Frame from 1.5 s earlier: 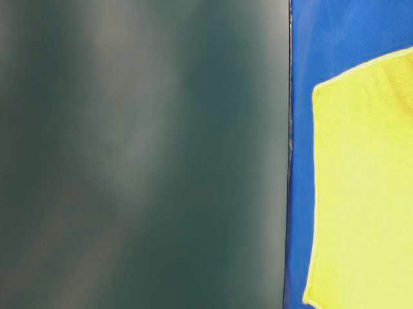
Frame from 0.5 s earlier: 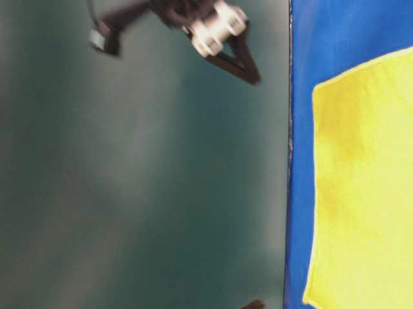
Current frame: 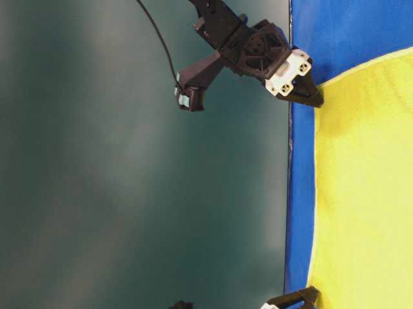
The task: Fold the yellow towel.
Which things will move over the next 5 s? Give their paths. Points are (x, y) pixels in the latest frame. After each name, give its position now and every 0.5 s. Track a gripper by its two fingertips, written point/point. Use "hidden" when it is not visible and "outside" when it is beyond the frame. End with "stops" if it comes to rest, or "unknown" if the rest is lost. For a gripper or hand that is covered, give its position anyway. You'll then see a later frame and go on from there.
yellow towel: (364, 189) (360, 188) (356, 187) (353, 186) (367, 183) (380, 179) (385, 175) stops
left gripper: (318, 292)/(314, 288) (308, 292)/(303, 288) (297, 293)/(293, 288) (286, 293)/(283, 288) outside outside outside outside outside outside outside
right gripper: (319, 106)/(323, 102) (310, 103)/(314, 98) (301, 99)/(305, 95) (293, 96)/(297, 92) (317, 88)/(321, 83) (359, 77)/(364, 70) (384, 71)/(391, 63) (373, 78)/(382, 70) (327, 84)/(342, 78) (344, 84)/(350, 78) (363, 83)/(368, 78)

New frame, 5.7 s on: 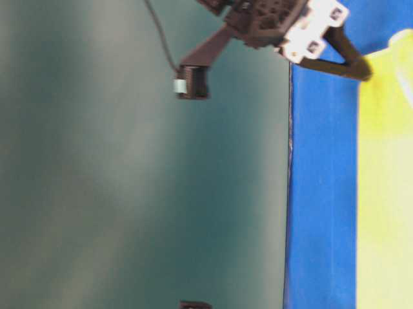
yellow towel: (386, 175) (338, 175) (298, 175) (290, 161) (306, 97) (316, 39) (338, 57) (358, 75) (361, 97) (363, 121) (363, 121)
left gripper: outside outside outside (221, 223)/(215, 218) (223, 73)/(214, 68) (247, 0)/(238, 0) (301, 36)/(291, 33) (354, 73)/(344, 66) (382, 106)/(369, 98) (411, 111)/(400, 102) (290, 198)/(273, 190)
right gripper: (366, 80)/(370, 75) (287, 73)/(292, 67) (225, 68)/(230, 63) (214, 80)/(219, 75) (205, 103)/(209, 100) (229, 82)/(233, 79) (243, 103)/(246, 99) (256, 123)/(260, 118) (266, 136)/(270, 132) (269, 141)/(274, 136) (232, 89)/(237, 86)

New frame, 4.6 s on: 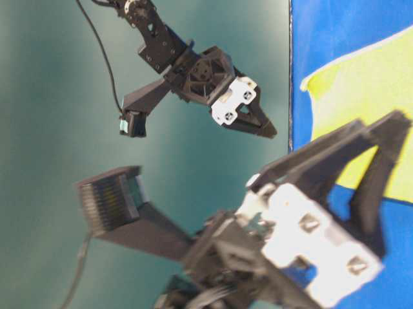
yellow towel: (363, 121) (363, 121) (363, 121) (363, 121) (363, 121) (363, 121) (363, 121) (362, 120) (359, 118) (356, 116) (371, 113)
left gripper: (409, 120)/(397, 111) (269, 212)/(251, 203) (199, 301)/(193, 298) (221, 259)/(214, 255) (245, 214)/(237, 210) (276, 192)/(270, 188) (308, 171)/(304, 167) (321, 163)/(317, 159) (319, 166)/(315, 162) (318, 169)/(315, 164) (360, 175)/(355, 170)
right gripper: (272, 138)/(277, 133) (225, 81)/(230, 78) outside outside (248, 59)/(252, 54) (277, 72)/(281, 67) (307, 85)/(312, 80) (315, 87)/(320, 82) (307, 79)/(311, 75) (299, 71)/(303, 67) (337, 58)/(342, 52)

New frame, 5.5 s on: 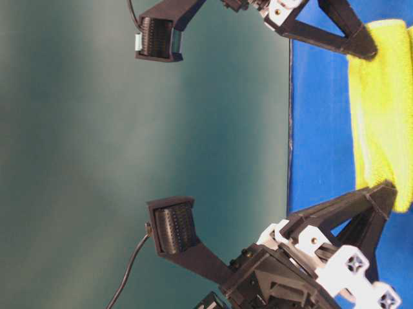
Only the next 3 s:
left gripper: (396, 188)/(389, 182) (380, 225)/(363, 213) (303, 261)/(277, 241) outside outside outside outside
right gripper: (371, 59)/(377, 52) (338, 51)/(347, 40) (239, 39)/(249, 23) outside outside outside outside

